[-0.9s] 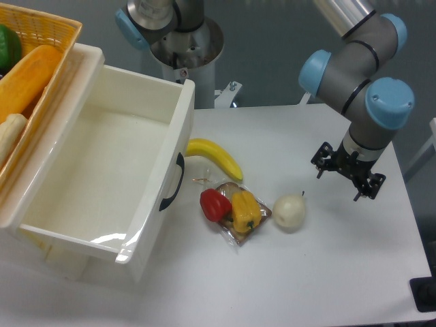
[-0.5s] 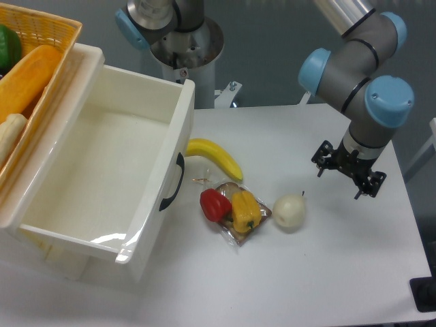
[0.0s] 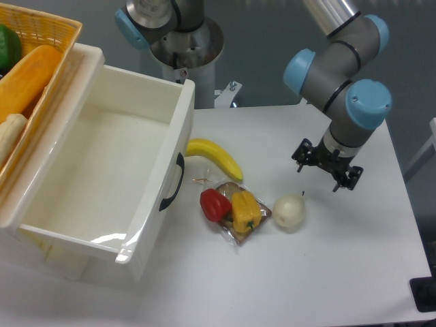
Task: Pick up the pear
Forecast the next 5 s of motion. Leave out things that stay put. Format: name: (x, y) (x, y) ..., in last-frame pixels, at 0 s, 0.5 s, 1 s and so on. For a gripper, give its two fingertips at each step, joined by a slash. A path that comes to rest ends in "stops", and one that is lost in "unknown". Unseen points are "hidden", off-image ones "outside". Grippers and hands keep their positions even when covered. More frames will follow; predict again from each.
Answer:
pale green pear: (290, 212) (289, 213) (288, 215) (291, 217) (293, 216) (294, 217) (297, 221) (301, 223) (319, 223) (339, 222) (358, 213)
gripper: (334, 187)/(301, 170) (320, 189)/(288, 172) (305, 200)/(274, 183) (308, 207)/(277, 189) (310, 209)/(280, 192) (315, 216)/(283, 199) (312, 221)/(285, 207) (304, 221)/(291, 214) (322, 222)/(317, 219) (342, 221)/(337, 218) (365, 213)/(365, 213)

